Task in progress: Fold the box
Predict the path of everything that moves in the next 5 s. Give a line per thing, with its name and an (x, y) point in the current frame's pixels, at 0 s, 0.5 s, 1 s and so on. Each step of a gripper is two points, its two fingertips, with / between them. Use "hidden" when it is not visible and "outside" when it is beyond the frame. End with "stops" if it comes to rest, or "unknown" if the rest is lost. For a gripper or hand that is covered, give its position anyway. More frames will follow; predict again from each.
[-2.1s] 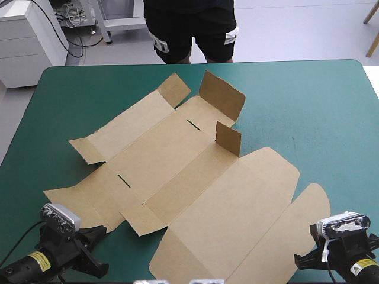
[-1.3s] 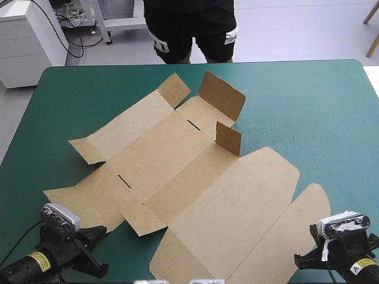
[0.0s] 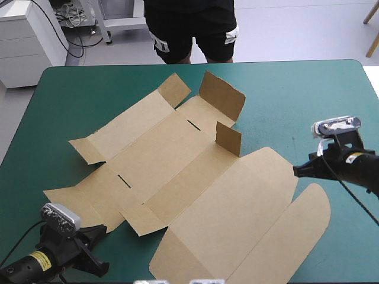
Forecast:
brown cardboard box: (195, 182) (195, 182) (195, 182) (195, 182) (195, 182) (195, 182) (195, 182) (196, 182) (196, 181) (194, 181) (182, 187)
right gripper: (310, 155)/(340, 149) (299, 116)/(325, 108) (246, 116)/(266, 103) (232, 123)/(251, 110) (233, 128)/(248, 115) (231, 133)/(245, 119) (224, 142)/(238, 130) (226, 143)/(236, 135) (229, 143)/(233, 139) (221, 135)/(224, 131) (195, 136)/(196, 133)

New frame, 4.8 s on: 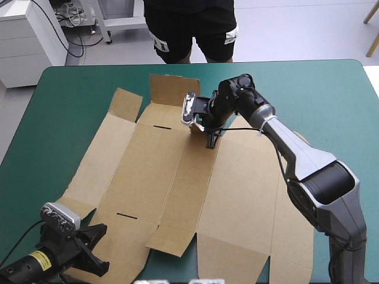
brown cardboard box: (187, 185) (174, 192) stops
left gripper: (76, 212)/(106, 225) (76, 212)/(106, 225) (76, 212)/(106, 225) (76, 212)/(106, 225) (76, 212)/(106, 225) (76, 212)/(106, 225) (77, 209)/(107, 223) (91, 183)/(119, 194) (72, 150)/(100, 155) (15, 146)/(42, 150) (1, 169)/(23, 169)
right gripper: (204, 133)/(205, 129) (179, 144)/(180, 140) (181, 142)/(182, 128) (228, 112)/(236, 96) (310, 109)/(331, 96) (321, 161)/(347, 153) (327, 194)/(357, 188) (327, 193)/(357, 187) (327, 193)/(357, 187) (327, 192)/(357, 187) (325, 191)/(355, 185)

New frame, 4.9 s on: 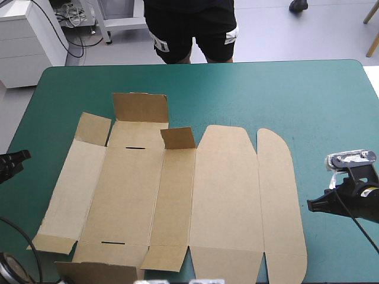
brown cardboard box: (175, 194) (175, 194) (175, 194) (175, 194) (175, 194) (177, 194) (177, 194) (179, 191) (193, 180) (214, 178) (210, 185)
left gripper: (0, 169)/(23, 168) (5, 172)/(27, 173) (36, 172)/(49, 170) (58, 190)/(70, 186) (77, 204)/(86, 200) (80, 205)/(84, 204) (79, 203)/(82, 202) (80, 191)/(83, 190) (98, 150)/(101, 152) (134, 125)/(138, 129) (164, 117)/(165, 121)

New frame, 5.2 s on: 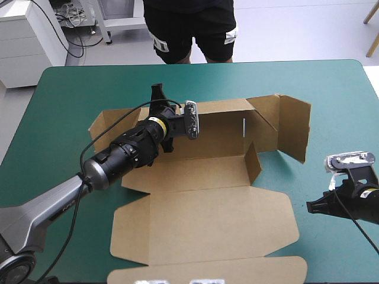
brown cardboard box: (208, 188) (218, 195) (219, 195) (218, 196) (218, 196) (218, 196) (218, 196) (218, 196) (218, 196) (216, 196) (214, 196)
left gripper: (175, 114)/(175, 118) (188, 120)/(188, 125) stops
right gripper: (324, 193)/(354, 188) (324, 193)/(354, 188) (324, 193)/(353, 188) (312, 193)/(325, 188) (304, 193)/(311, 189) (301, 168)/(306, 164) (300, 127)/(304, 123) (297, 97)/(300, 93) (289, 107)/(291, 104) (284, 121)/(287, 118) (282, 138)/(284, 135)

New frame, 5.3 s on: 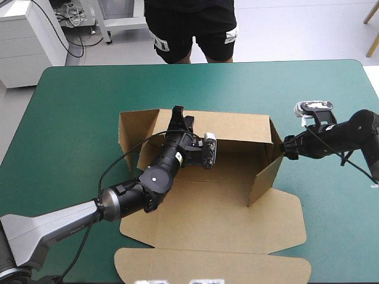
brown cardboard box: (213, 196) (212, 196) (212, 196) (212, 196) (212, 196) (211, 196) (212, 197) (214, 200) (218, 202) (220, 199) (222, 194)
left gripper: (190, 120)/(190, 124) (190, 120)/(190, 124) (190, 120)/(190, 125) (190, 120)/(190, 124) (189, 119)/(189, 123) (187, 118)/(187, 123) (202, 121)/(199, 138) (216, 131)/(212, 160) (186, 126)/(194, 156) (91, 93)/(122, 110) (47, 110)/(76, 115)
right gripper: (281, 149)/(283, 146) (268, 163)/(270, 160) (256, 161)/(258, 158) (252, 155)/(255, 152) (254, 150)/(258, 148) (256, 146)/(262, 144) (257, 146)/(263, 144) (259, 147)/(265, 145) (262, 147)/(267, 145) (259, 135)/(264, 134) (254, 126)/(258, 125)

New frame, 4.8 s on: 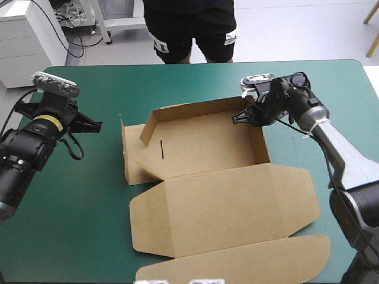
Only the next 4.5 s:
brown cardboard box: (223, 193) (221, 195) (220, 196) (220, 196) (220, 196) (220, 196) (228, 193) (235, 187) (232, 177) (228, 167)
left gripper: (47, 104)/(78, 109) (45, 121)/(72, 125) (49, 127)/(75, 130) (51, 128)/(77, 131) (52, 128)/(78, 132) (53, 129)/(79, 132) (53, 129)/(79, 133) (57, 128)/(82, 132) (80, 125)/(96, 129) (103, 123)/(111, 126)
right gripper: (253, 125)/(258, 124) (254, 129)/(259, 128) (252, 124)/(266, 122) (263, 109)/(283, 107) (264, 129)/(280, 126) (258, 140)/(265, 138) (265, 138)/(270, 136) (275, 131)/(279, 129) (280, 121)/(285, 119) (285, 111)/(290, 110)

